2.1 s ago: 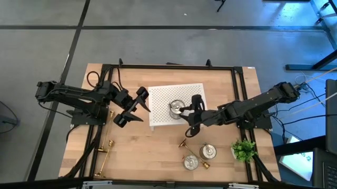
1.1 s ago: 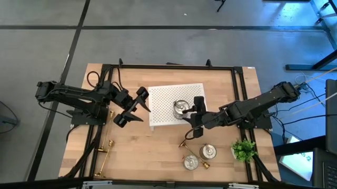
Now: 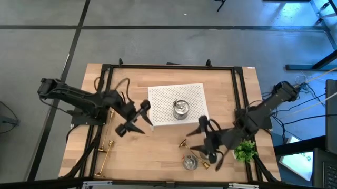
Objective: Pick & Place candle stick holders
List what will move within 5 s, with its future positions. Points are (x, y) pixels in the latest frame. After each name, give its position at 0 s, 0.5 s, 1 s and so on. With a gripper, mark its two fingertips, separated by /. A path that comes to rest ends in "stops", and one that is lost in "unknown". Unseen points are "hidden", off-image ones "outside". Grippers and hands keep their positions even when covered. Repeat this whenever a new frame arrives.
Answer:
robot's left gripper: (153, 127)/(146, 135) (163, 137)/(160, 144) (160, 141)/(160, 141) (160, 137)/(160, 137) (158, 146)/(158, 147) (149, 159)/(149, 159) (150, 156)/(150, 156) (143, 142)/(143, 142) (127, 128)/(127, 128) (114, 124)/(114, 124) (110, 125)/(110, 125)
robot's right gripper: (189, 148)/(186, 136) (194, 154)/(190, 143) stops

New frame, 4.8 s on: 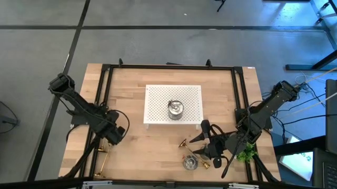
gold candlestick holder: (106, 132) (106, 132) (106, 132) (106, 132) (106, 132) (106, 132) (106, 132) (106, 132) (106, 132) (116, 129) (125, 123)
gold candlestick holder: (105, 159) (105, 159) (105, 159) (105, 159) (105, 159) (105, 159) (105, 159) (105, 159) (106, 159) (110, 161) (113, 162)
robot's left gripper: (111, 125)/(111, 125) (108, 123)/(111, 125) (106, 125)/(110, 127) (108, 132)/(112, 134) (108, 133)/(111, 136) (110, 134)/(113, 136) (106, 136)/(109, 138) (102, 139)/(106, 140) (102, 140)/(106, 142) (107, 139)/(107, 139) (121, 132)/(122, 132)

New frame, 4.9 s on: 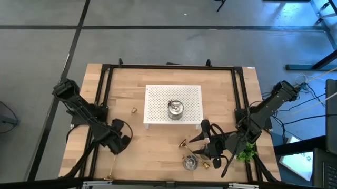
gold candlestick holder: (124, 128) (128, 107) (128, 82) (134, 79) (145, 91) (156, 101) (172, 101) (169, 93) (162, 82) (156, 73) (163, 73)
robot's left gripper: (119, 133)/(119, 133) (123, 117)/(124, 117) (130, 87)/(131, 87) (131, 82)/(131, 82) (140, 95)/(140, 95) (156, 109)/(156, 110) (172, 107)/(172, 108) (171, 92)/(171, 92) (159, 86)/(159, 86) (158, 80)/(158, 80) (167, 81)/(167, 81)
robot's right gripper: (193, 152)/(190, 142) (193, 152)/(189, 142) (193, 152)/(189, 142) (191, 148)/(188, 139) (190, 147)/(187, 137) (190, 147)/(187, 137) (190, 147)/(187, 137) (190, 146)/(188, 136) (195, 128)/(193, 118) (197, 113)/(197, 104) (198, 116)/(197, 107)

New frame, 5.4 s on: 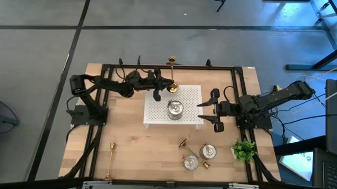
gold candlestick holder: (172, 75) (172, 76) (173, 78) (173, 79) (175, 80) stops
robot's left gripper: (174, 81)/(174, 81) (174, 84)/(174, 84) (175, 85)/(175, 85) (174, 85)/(174, 85) (176, 88)/(176, 88) (176, 87)/(176, 87) (177, 87)/(177, 88) (177, 87)/(177, 90) (176, 86)/(177, 91) (171, 84)/(173, 91) (160, 81)/(163, 88)

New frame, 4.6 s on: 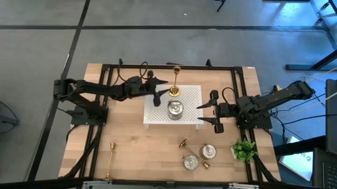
robot's left gripper: (168, 82)/(170, 89) (160, 82)/(162, 89) (161, 106)/(158, 114) (143, 124)/(137, 133) (140, 139)/(133, 147) (140, 139)/(133, 147) (140, 138)/(133, 147) (142, 139)/(134, 148) (140, 138)/(132, 146) (142, 137)/(134, 145) (142, 136)/(135, 145)
robot's right gripper: (197, 118)/(196, 109) (197, 118)/(196, 108) (198, 117)/(197, 107) (204, 127)/(200, 117) (206, 154)/(198, 146) (205, 172)/(198, 164) (205, 161)/(205, 153) (210, 165)/(212, 155) (201, 164)/(205, 151) (206, 160)/(212, 149) (209, 158)/(218, 147)

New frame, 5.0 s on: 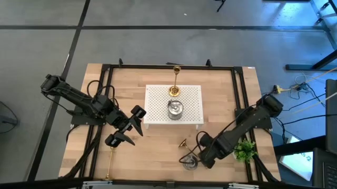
robot's right gripper: (209, 158)/(218, 147) (214, 153)/(223, 141) (214, 155)/(224, 144) (214, 157)/(223, 146) (217, 156)/(226, 145) (214, 155)/(222, 144) (213, 155)/(221, 144) (209, 154)/(218, 143) (208, 155)/(216, 144) (206, 159)/(213, 148) (203, 155)/(211, 143)

